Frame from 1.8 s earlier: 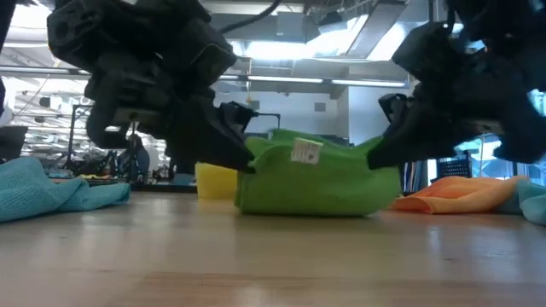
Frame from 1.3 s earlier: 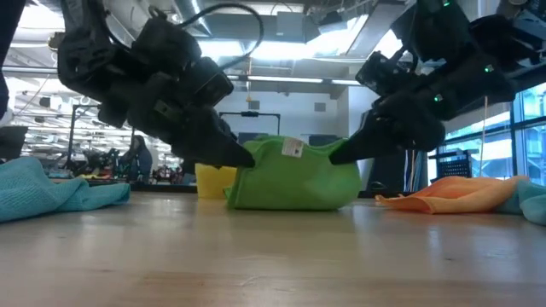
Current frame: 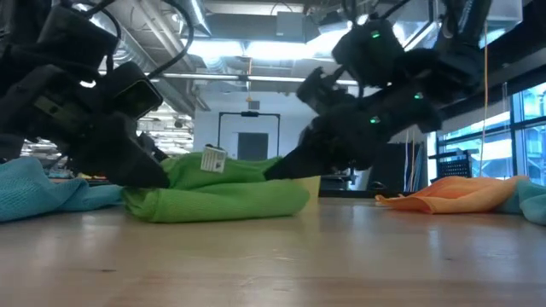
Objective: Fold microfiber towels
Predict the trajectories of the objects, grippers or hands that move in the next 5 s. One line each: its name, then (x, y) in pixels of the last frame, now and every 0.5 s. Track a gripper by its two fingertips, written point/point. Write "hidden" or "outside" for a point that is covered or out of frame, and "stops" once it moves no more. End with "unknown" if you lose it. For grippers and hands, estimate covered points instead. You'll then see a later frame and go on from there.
green microfiber towel: (215, 190) (203, 185) (201, 185) (201, 192) (201, 194) (204, 196) (211, 199) (214, 200) (214, 200) (219, 200) (236, 200)
robot's left gripper: (170, 188)/(170, 188) (177, 157)/(165, 149) (182, 90)/(166, 78) (182, 87)/(166, 76) (183, 107)/(170, 98) (210, 194)/(203, 195) (220, 203)/(216, 205) (222, 125)/(217, 123) (199, 175)/(197, 174) (191, 208)/(189, 209) (218, 197)/(217, 196)
robot's right gripper: (267, 177)/(267, 177) (258, 187)/(258, 187) (247, 165)/(249, 165) (232, 142)/(233, 143) (258, 127)/(255, 127) (256, 168)/(254, 167) (260, 201)/(260, 200) (262, 166)/(260, 165) (243, 159)/(231, 142) (249, 202)/(232, 177) (253, 224)/(233, 194)

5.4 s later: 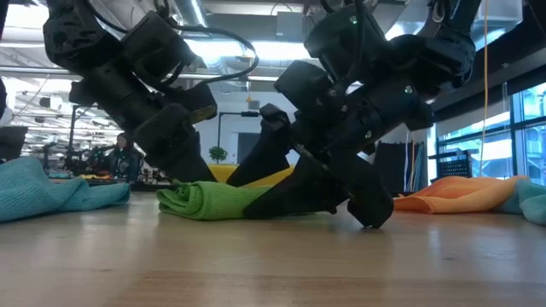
green microfiber towel: (237, 200) (240, 198) (242, 197) (244, 194) (240, 189) (237, 187) (237, 186) (238, 185) (235, 179) (231, 178) (228, 179)
robot's left gripper: (220, 197)/(220, 197) (227, 189)/(226, 188) (222, 154)/(215, 154) (205, 164)/(187, 173) (216, 152)/(197, 160) (224, 175)/(210, 197) (219, 182)/(213, 192) (219, 181)/(219, 181) (218, 175)/(218, 175) (208, 169)/(208, 169) (208, 169)/(208, 169)
robot's right gripper: (259, 233)/(240, 202) (252, 220)/(249, 216) (248, 214)/(247, 213) (242, 197)/(242, 197) (238, 190)/(238, 190) (236, 185)/(235, 185) (236, 185)/(236, 185) (256, 200)/(249, 190) (285, 224)/(278, 200) (301, 222)/(293, 199) (304, 216)/(297, 197)

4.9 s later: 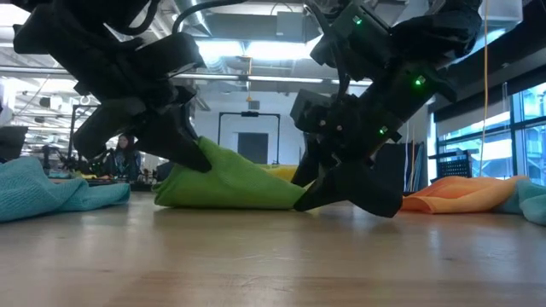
green microfiber towel: (228, 179) (228, 178) (233, 153) (259, 111) (268, 122) (272, 149) (272, 168) (259, 174) (258, 177) (263, 178) (263, 178)
robot's left gripper: (208, 169)/(208, 169) (209, 168)/(209, 168) (222, 114)/(222, 114) (242, 85)/(242, 85) (247, 109)/(247, 109) (258, 134)/(258, 134) (248, 164)/(248, 164) (228, 180)/(226, 182) (229, 132)/(226, 132) (240, 71)/(236, 66) (277, 152)/(275, 153)
robot's right gripper: (306, 217)/(299, 198) (301, 211)/(296, 200) (300, 163)/(300, 162) (309, 91)/(309, 91) (305, 109)/(305, 109) (305, 141)/(305, 141) (302, 162)/(302, 162) (298, 168)/(296, 166) (299, 166)/(294, 163) (302, 97)/(295, 99) (317, 76)/(317, 77)

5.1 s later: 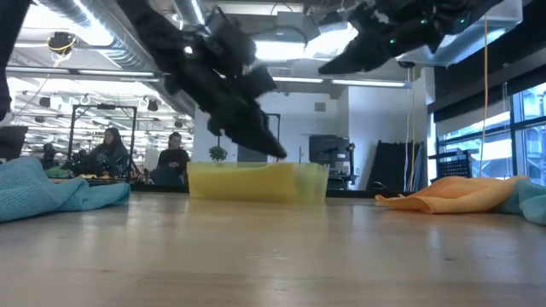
orange microfiber towel: (454, 195) (454, 195) (454, 195) (454, 195) (454, 195) (427, 185) (398, 171) (385, 156) stops
translucent plastic bin: (258, 182) (267, 182) stops
yellow microfiber towel: (244, 183) (257, 184) (263, 184) stops
robot's left gripper: (284, 158)/(283, 158) (299, 169)/(300, 170) (316, 93)/(315, 91) (305, 48)/(303, 46) (289, 45)/(287, 42) (290, 42)/(288, 39) (299, 49)/(297, 45) (325, 67)/(327, 64) (327, 75)/(330, 74) (338, 79)/(341, 78) (340, 78)/(340, 78)
robot's right gripper: (321, 72)/(320, 72) (344, 98)/(343, 99) (391, 131)/(391, 133) (418, 167)/(420, 168) (422, 194)/(423, 190) (411, 192)/(411, 192) (362, 110)/(362, 110) (350, 82)/(350, 82) (347, 79)/(347, 79) stops

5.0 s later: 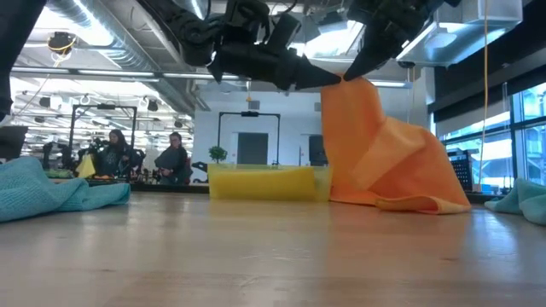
orange microfiber towel: (384, 155) (340, 142) (297, 125) (296, 111) (287, 120) (286, 121) (287, 116) (290, 114) (299, 114) (290, 110) (277, 106)
robot's left gripper: (340, 78)/(340, 78) (316, 40)/(316, 40) (304, 16)/(304, 16) outside (292, 3)/(292, 3) (292, 4)/(292, 4) outside outside outside (287, 11)/(287, 11) (264, 25)/(264, 25)
robot's right gripper: (347, 79)/(347, 79) (352, 81)/(351, 84) (336, 66)/(338, 71) (318, 86)/(314, 85) (281, 113)/(276, 101) (252, 108)/(250, 85) (242, 145)/(238, 112) (246, 137)/(244, 105) (266, 136)/(265, 115) (254, 116)/(254, 115) (272, 70)/(272, 70)

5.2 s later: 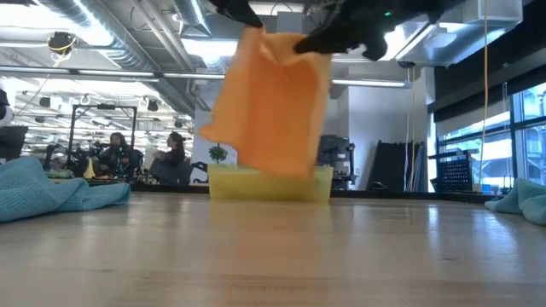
orange microfiber towel: (271, 104) (309, 131) (312, 152) (306, 172) (283, 181) (284, 180) (284, 180) (284, 180) (283, 176) (274, 152) (258, 128)
robot's left gripper: (259, 26)/(259, 26) (251, 45)/(251, 45) (213, 93)/(213, 93) (214, 117)/(214, 117) (218, 122)/(218, 122) (225, 118)/(225, 118) (224, 118)/(224, 118) (225, 118)/(225, 118) (225, 118)/(225, 118) (222, 62)/(222, 62) outside
robot's right gripper: (296, 50)/(296, 50) (346, 86)/(346, 86) (370, 106)/(370, 106) (375, 149)/(373, 148) (366, 135)/(364, 136) (325, 150)/(326, 151) (312, 185)/(314, 180) (322, 190)/(322, 188) (324, 182)/(324, 182) (332, 102)/(332, 102) (344, 52)/(344, 52)

